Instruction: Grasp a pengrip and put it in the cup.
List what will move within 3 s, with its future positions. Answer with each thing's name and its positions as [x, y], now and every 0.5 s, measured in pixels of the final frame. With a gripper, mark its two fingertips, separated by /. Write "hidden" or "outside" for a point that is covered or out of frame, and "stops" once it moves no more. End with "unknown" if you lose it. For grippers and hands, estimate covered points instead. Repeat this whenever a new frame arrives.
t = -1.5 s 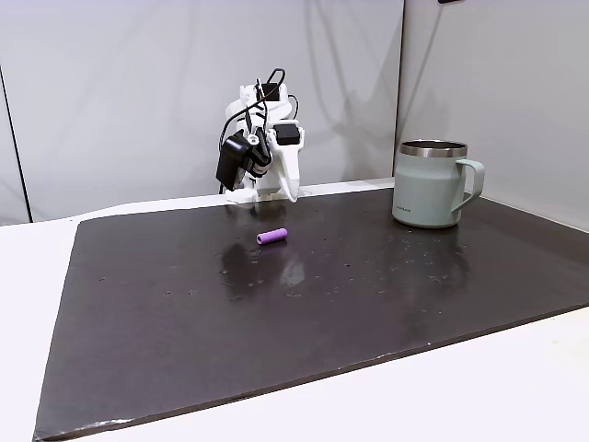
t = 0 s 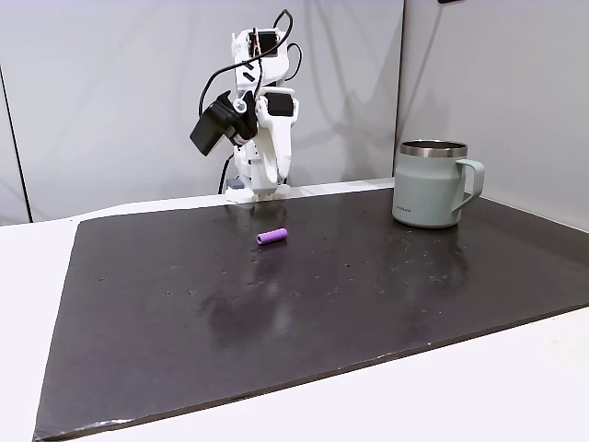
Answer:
purple pen grip: [271, 237] [271, 237] [271, 235] [296, 207] [363, 143] [403, 135] [435, 141]
white robot gripper: [273, 182]/[283, 178] [266, 217]/[279, 222] [263, 234]/[272, 241] [291, 208]/[295, 211] [358, 144]/[364, 144] [395, 129]/[407, 122] [424, 125]/[444, 111]

